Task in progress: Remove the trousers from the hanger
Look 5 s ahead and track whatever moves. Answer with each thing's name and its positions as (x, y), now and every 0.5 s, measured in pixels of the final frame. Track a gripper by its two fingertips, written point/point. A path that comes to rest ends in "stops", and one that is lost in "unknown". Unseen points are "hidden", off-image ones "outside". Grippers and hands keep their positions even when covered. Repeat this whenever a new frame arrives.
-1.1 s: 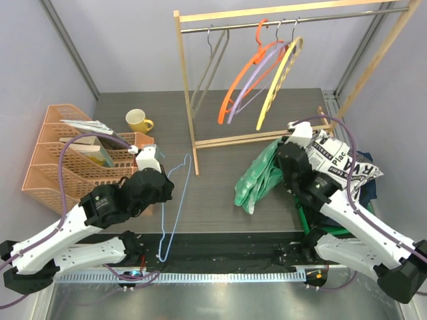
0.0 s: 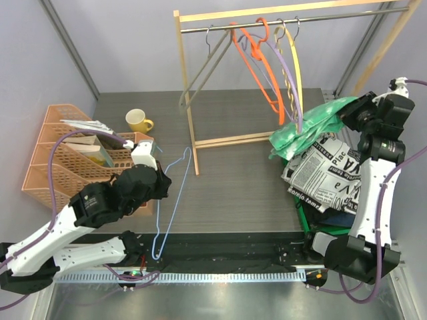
green tie-dye trousers: (311, 127) (321, 147) (320, 164) (321, 164) (325, 164) stops
light blue wire hanger: (169, 197) (171, 201) (179, 205) (183, 201) (190, 194) (191, 186) (187, 184) (186, 183) (178, 180) (172, 175) (202, 158)
robot's left gripper: (169, 180)/(170, 180) (173, 183)/(174, 183) (182, 188)/(182, 188) (186, 185)/(186, 185) (190, 174)/(190, 173) (188, 166)/(189, 166) (181, 166)/(181, 166) (180, 166)/(180, 166) (181, 165)/(181, 164) (169, 169)/(188, 164) (150, 166)/(165, 163)
robot's right gripper: (339, 107)/(340, 108) (361, 137)/(362, 138) (364, 172)/(376, 185) (362, 132)/(383, 146) (287, 154)/(307, 158) (227, 218)/(245, 206) (188, 229)/(207, 210) (182, 229)/(200, 209) (184, 217)/(193, 209) (194, 208)/(194, 208) (227, 198)/(227, 198)

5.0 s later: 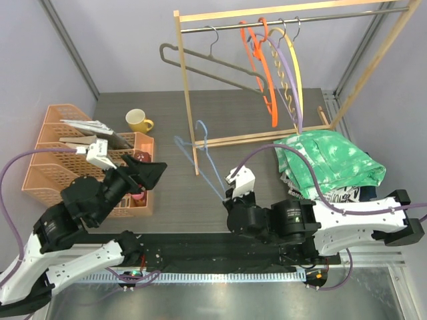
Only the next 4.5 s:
light blue wire hanger: (202, 160) (213, 106) (237, 112) (221, 104) (215, 77) (208, 67) (199, 63) (204, 68) (209, 76) (211, 79)
robot's left gripper: (151, 166)/(167, 163) (153, 170)/(170, 168) (159, 170)/(176, 168) (165, 169)/(182, 168) (162, 169)/(178, 168) (160, 170)/(177, 170) (159, 170)/(175, 170) (158, 170)/(175, 170) (162, 172)/(179, 172) (171, 186)/(187, 186)
robot's right gripper: (226, 200)/(226, 200) (241, 150)/(241, 150) (265, 161)/(265, 161) (242, 156)/(242, 156) (235, 126)/(235, 126) (224, 115)/(224, 115) (215, 112)/(215, 112) (212, 115)/(213, 115) (206, 137)/(232, 128) (229, 181)/(250, 174)

